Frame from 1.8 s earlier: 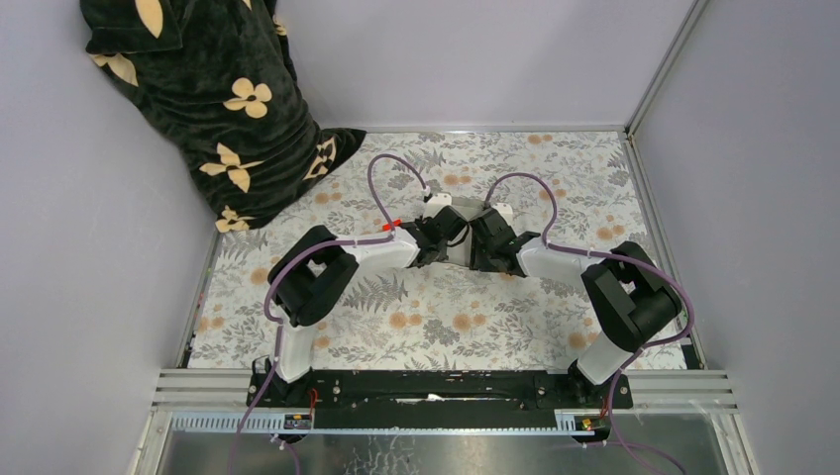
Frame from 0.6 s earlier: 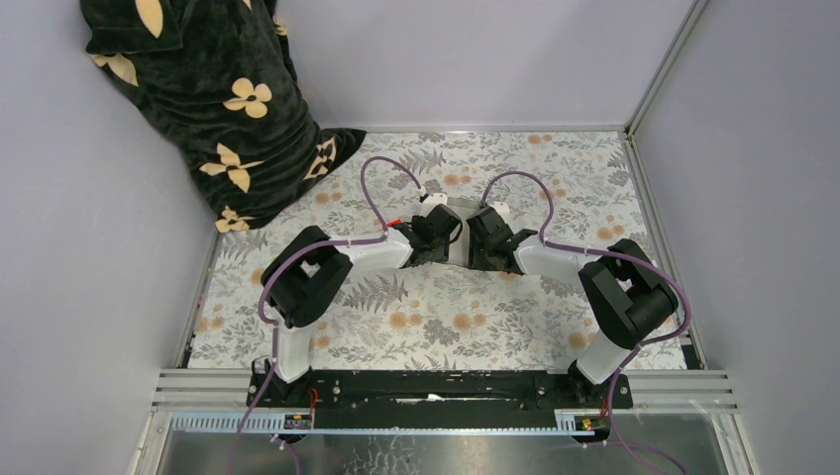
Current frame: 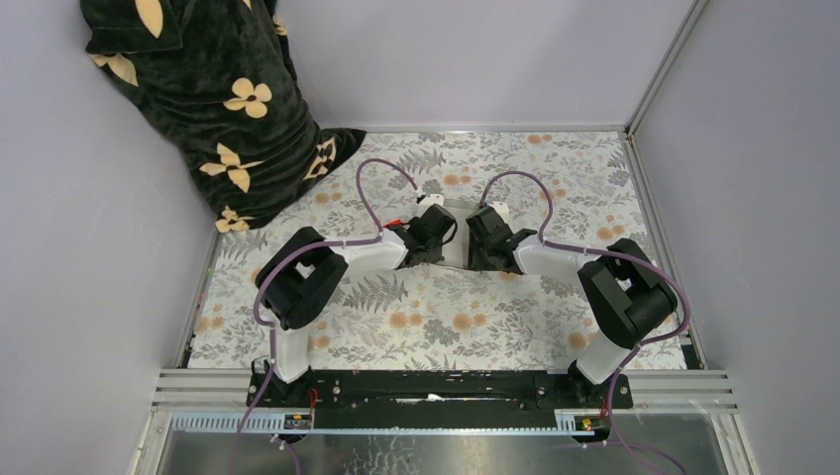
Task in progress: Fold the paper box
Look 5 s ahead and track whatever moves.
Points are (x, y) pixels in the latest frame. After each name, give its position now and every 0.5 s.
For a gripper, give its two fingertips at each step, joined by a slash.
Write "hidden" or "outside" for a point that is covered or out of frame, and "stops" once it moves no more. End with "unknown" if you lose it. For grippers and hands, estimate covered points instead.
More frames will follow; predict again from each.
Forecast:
white paper box: (462, 235) (462, 235) (465, 232) (466, 231) (468, 235) (471, 235) (474, 236) (476, 236) (479, 240) stops
robot's left gripper: (431, 250)/(431, 250) (428, 249)/(428, 249) (426, 245)/(426, 245) (425, 244)/(425, 244) (431, 246)/(431, 246) (436, 245)/(436, 245) (437, 245)/(437, 245) (433, 242)/(442, 245) (435, 246)/(451, 251) (438, 251)/(456, 257) (443, 252)/(458, 257)
robot's right gripper: (472, 263)/(486, 264) (472, 263)/(485, 263) (470, 261)/(483, 262) (470, 260)/(483, 261) (476, 265)/(492, 268) (481, 275)/(505, 279) (487, 269)/(511, 274) (489, 271)/(513, 276) (488, 275)/(512, 280) stops

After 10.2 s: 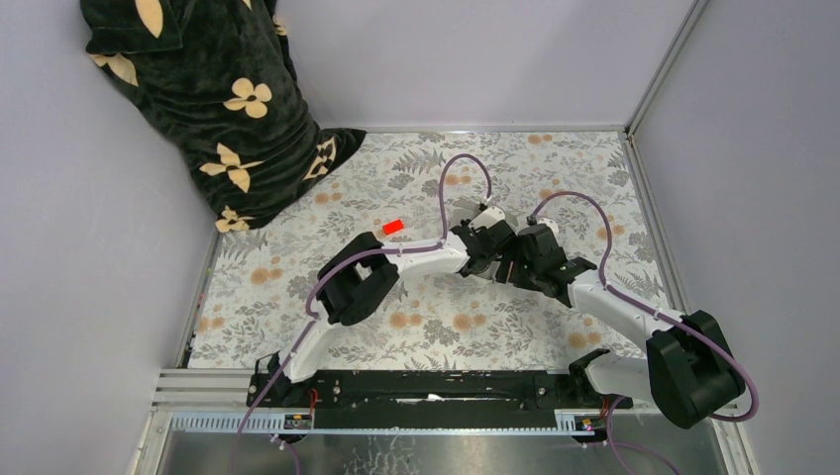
robot's left gripper: (448, 246)/(449, 247) (444, 246)/(449, 250) (435, 246)/(448, 254) (421, 240)/(431, 243) (407, 245)/(407, 245) stops
robot's right gripper: (498, 274)/(522, 279) (499, 274)/(524, 280) (499, 274)/(523, 279) (493, 264)/(514, 266) (499, 263)/(516, 264) (495, 258)/(512, 259) (496, 262)/(505, 262) (499, 259)/(502, 259) (503, 255)/(505, 254) (509, 255)/(512, 254) (509, 255)/(512, 254)

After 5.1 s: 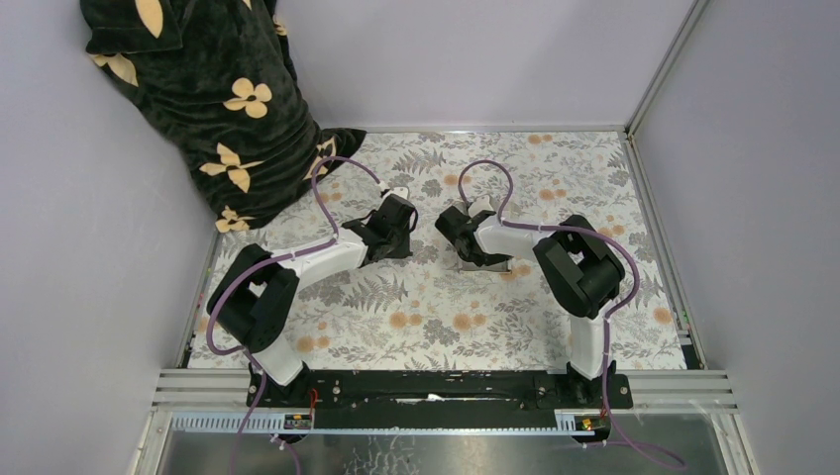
white paper box: (483, 240) (477, 240) (466, 236) stops
small red block: hidden hidden hidden (392, 227) (392, 228) (395, 229) (396, 231) (398, 234) (405, 247) (439, 252) (457, 257)
robot's left gripper: (404, 247)/(404, 247) (404, 248)/(404, 248) (409, 247)/(410, 246) (375, 204)/(394, 201) (377, 223)/(397, 222) (384, 224)/(403, 224) (392, 227)/(405, 227) (395, 230)/(402, 230) (393, 246)/(400, 246) (446, 246)/(452, 248) (454, 254)/(462, 256)
robot's right gripper: (509, 255)/(512, 254) (495, 260)/(505, 258) (476, 261)/(501, 258) (468, 253)/(500, 251) (468, 256)/(501, 253) (470, 259)/(503, 256) (472, 262)/(504, 260) (475, 259)/(508, 258) (481, 258)/(515, 258) (496, 254)/(531, 255) (504, 257)/(539, 260)

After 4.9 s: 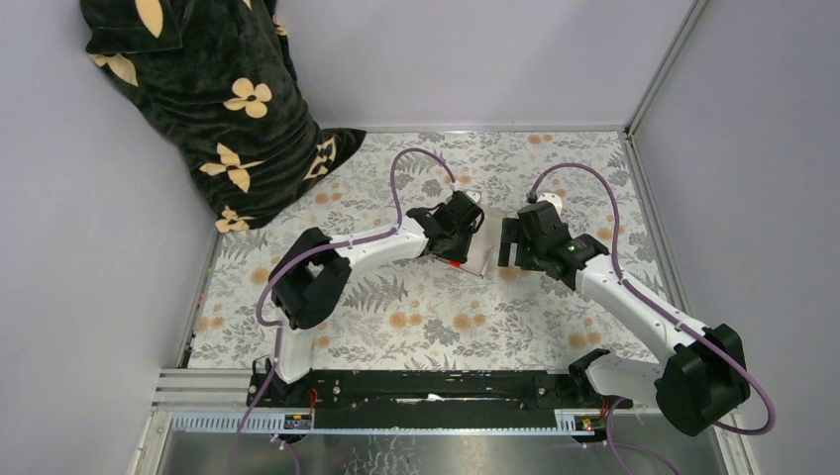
robot's left gripper: (455, 253)/(462, 255) (453, 251)/(465, 254) (437, 238)/(458, 243) (399, 195)/(424, 199) (400, 176)/(433, 175) (412, 190)/(444, 189) (408, 202)/(441, 199) (412, 190)/(446, 192) (406, 189)/(423, 191) (417, 202)/(435, 210) (433, 197)/(446, 208)
robot's right gripper: (504, 256)/(539, 258) (503, 256)/(537, 259) (503, 253)/(535, 254) (495, 235)/(527, 231) (504, 206)/(543, 205) (510, 230)/(549, 229) (492, 244)/(528, 239) (477, 225)/(511, 222) (486, 222)/(505, 220) (496, 230)/(515, 227) (501, 228)/(513, 226)

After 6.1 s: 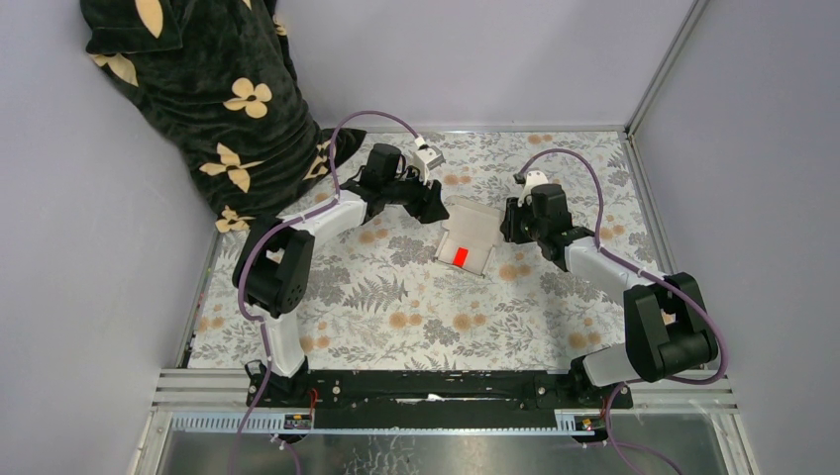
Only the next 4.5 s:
white paper box: (469, 237) (469, 236) (469, 234) (469, 233) (469, 231) (465, 228) (459, 224) (454, 225) (452, 229) (450, 231)
small red block: (461, 257) (460, 256) (459, 254) (459, 253) (458, 251) (453, 248) (447, 243) (443, 243) stops
robot's left gripper: (437, 200)/(448, 211) (437, 200)/(448, 211) (437, 200)/(448, 212) (438, 201)/(449, 212) (438, 202)/(449, 213) (440, 195)/(450, 206) (431, 171)/(440, 181) (430, 181)/(437, 189) (431, 186)/(435, 191) (430, 191)/(433, 194)
robot's right gripper: (502, 227)/(510, 226) (501, 226)/(508, 225) (502, 226)/(507, 225) (502, 223)/(506, 222) (502, 222)/(505, 221) (501, 221)/(501, 221) (492, 213)/(493, 213) (486, 215)/(486, 215) stops

